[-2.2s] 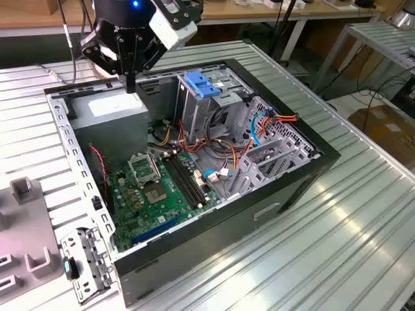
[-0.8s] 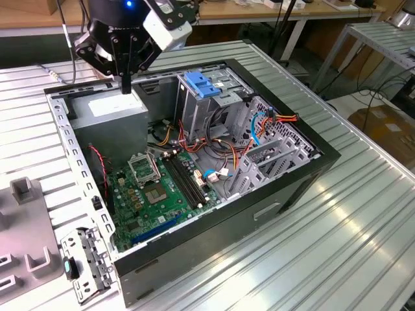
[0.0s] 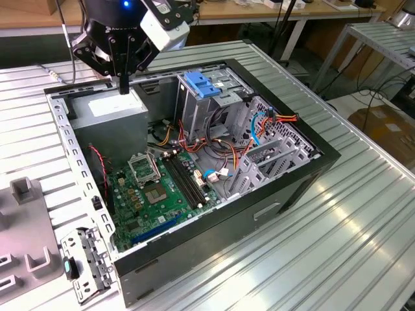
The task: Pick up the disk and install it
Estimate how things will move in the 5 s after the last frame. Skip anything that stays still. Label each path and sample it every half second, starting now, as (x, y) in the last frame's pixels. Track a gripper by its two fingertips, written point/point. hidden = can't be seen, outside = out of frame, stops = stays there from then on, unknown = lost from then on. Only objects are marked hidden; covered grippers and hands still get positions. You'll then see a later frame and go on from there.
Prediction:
gripper: (126, 94)/(126, 94) (125, 94)/(125, 94) (125, 94)/(124, 94) (124, 95)/(124, 95) (123, 95)/(123, 95) (123, 95)/(122, 95) (121, 95)/(121, 95) (120, 95)/(120, 96) (119, 96)/(118, 96) (116, 96)/(116, 96) (114, 97)/(114, 97)

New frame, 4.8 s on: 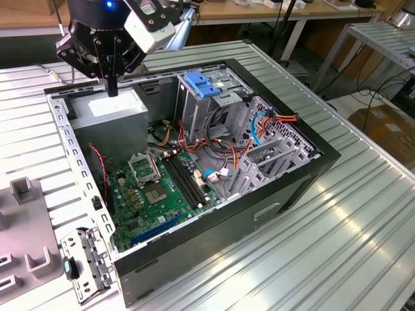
gripper: (115, 96)/(115, 97) (113, 97)/(113, 97) (112, 97)/(111, 97) (110, 98)/(110, 98) (108, 98)/(108, 98) (107, 98)/(107, 98) (104, 99)/(103, 99) (100, 100)/(100, 100) (95, 101)/(95, 101) (91, 102)/(90, 102) (85, 103)/(85, 103)

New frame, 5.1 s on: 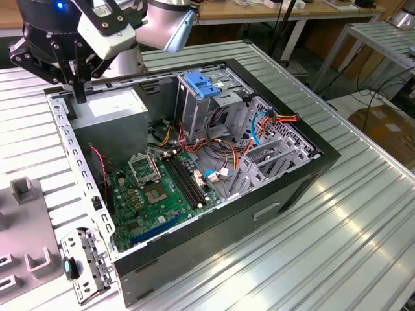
gripper: (85, 103)/(84, 103) (80, 104)/(80, 104) (75, 105)/(75, 105) (71, 106)/(70, 106) (65, 107)/(65, 107) (58, 109)/(57, 109) (45, 112)/(44, 112) (25, 116)/(25, 116) (12, 119)/(12, 119) stops

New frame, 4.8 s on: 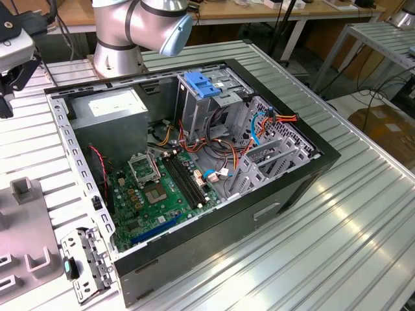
gripper: (11, 119)/(11, 119) (7, 120)/(6, 120) outside outside outside outside outside outside outside outside outside

